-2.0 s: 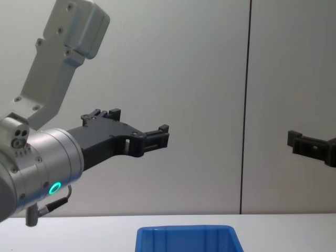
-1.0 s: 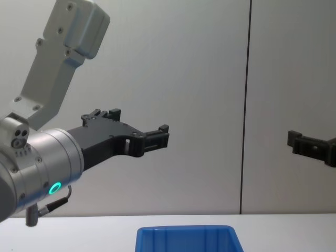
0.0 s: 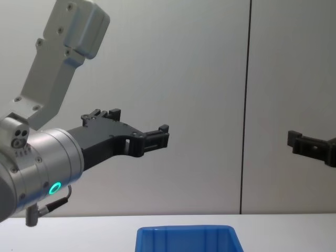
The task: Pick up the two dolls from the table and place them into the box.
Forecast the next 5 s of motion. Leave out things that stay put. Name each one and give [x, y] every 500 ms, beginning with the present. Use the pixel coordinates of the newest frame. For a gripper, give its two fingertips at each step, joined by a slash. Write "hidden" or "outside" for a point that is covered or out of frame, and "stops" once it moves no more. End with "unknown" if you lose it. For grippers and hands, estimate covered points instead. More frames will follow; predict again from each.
robot's left gripper: [116, 114]/[160, 130] [116, 114]/[160, 130] [108, 125]/[151, 139] [83, 159]/[125, 167] [62, 197]/[104, 201] [53, 230]/[96, 230] outside outside outside outside outside

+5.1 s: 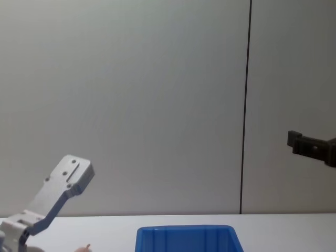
pinkish tan animal doll: [82, 251] [97, 225] [129, 191] hidden hidden hidden hidden hidden hidden hidden hidden
robot's left gripper: outside [90, 224]/[104, 231] [123, 188]/[136, 196] [158, 168]/[175, 178] [180, 159]/[211, 177] [164, 152]/[196, 172] [129, 145]/[163, 165] [107, 140]/[143, 160] [101, 139]/[137, 159] stops
robot's right gripper: [293, 139]/outside [293, 139]/outside [293, 139]/outside [293, 139]/outside [293, 139]/outside [293, 139]/outside [296, 143]/outside [303, 171]/outside [294, 213]/outside [292, 249]/outside outside

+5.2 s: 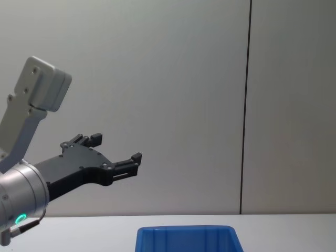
brown animal doll: hidden hidden hidden hidden [275, 250] [260, 219] [184, 240] [159, 251] stops
robot's right gripper: outside outside outside outside outside [260, 242]/[274, 239] [219, 191]/[241, 184] [189, 169]/[229, 155] [221, 167]/[264, 155] [283, 200]/[330, 190] [323, 232]/outside

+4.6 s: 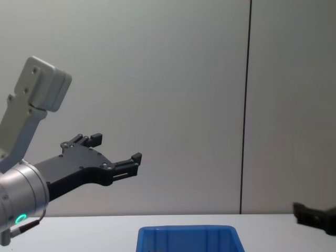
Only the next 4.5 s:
round blue toy: hidden hidden hidden hidden hidden hidden [307, 251] [273, 219] [224, 181] hidden
robot's right gripper: [297, 210]/outside [328, 240]/outside outside outside outside outside outside [269, 210]/[275, 209] [222, 172]/[227, 171] [190, 183]/[205, 179]

